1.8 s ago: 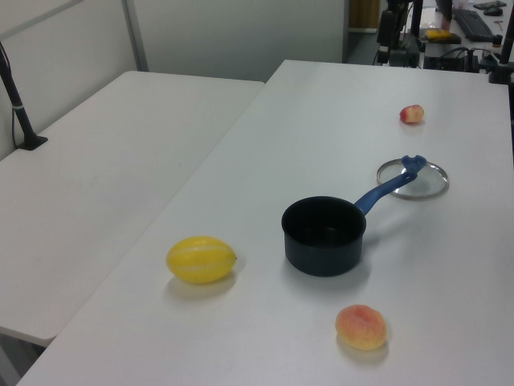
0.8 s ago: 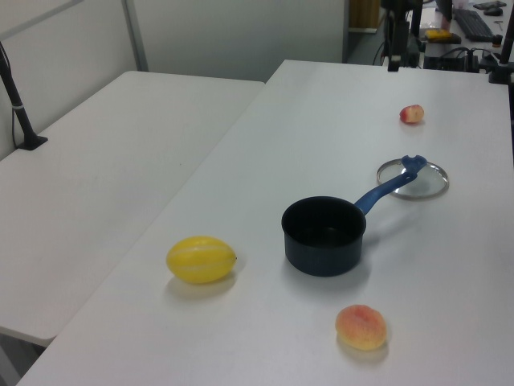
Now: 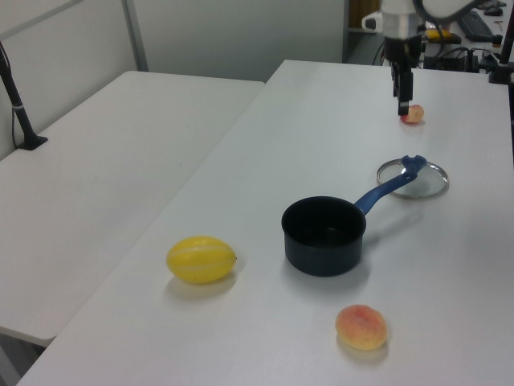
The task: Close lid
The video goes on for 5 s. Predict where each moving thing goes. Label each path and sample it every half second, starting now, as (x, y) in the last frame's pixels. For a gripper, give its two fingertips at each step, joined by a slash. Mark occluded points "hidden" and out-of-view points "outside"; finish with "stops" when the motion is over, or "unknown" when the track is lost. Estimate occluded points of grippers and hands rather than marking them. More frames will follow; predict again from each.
glass lid with blue knob: (413, 177) (413, 177) (413, 177) (413, 177) (413, 177) (413, 177) (413, 177) (412, 173) (408, 151) (394, 121) (370, 126)
gripper: (398, 99)/(402, 116) (406, 118)/(410, 135) (414, 138)/(419, 156) (414, 147)/(420, 166) (417, 156)/(422, 172) (414, 158)/(419, 174) (412, 161)/(417, 175) (412, 161)/(417, 174) (408, 134)/(412, 147) (394, 102)/(396, 113) (375, 110)/(369, 122)

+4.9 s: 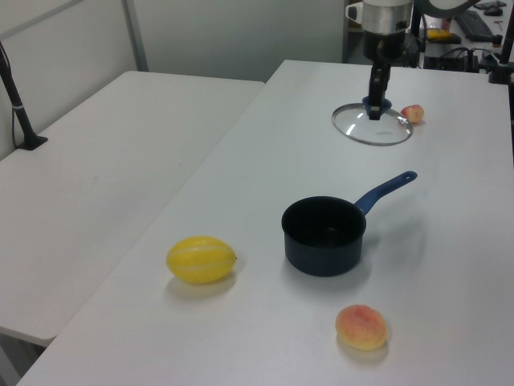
glass lid with blue knob: (373, 122) (346, 158) (327, 197) (324, 213) (324, 219) stops
gripper: (377, 108)/(372, 120) (355, 142)/(341, 154) (336, 183)/(319, 194) (333, 195)/(316, 207) (333, 203)/(316, 216) (333, 205)/(316, 217) (335, 201)/(313, 218) (336, 203)/(311, 224) (335, 196)/(309, 216) (377, 137)/(351, 159) (422, 71)/(402, 89)

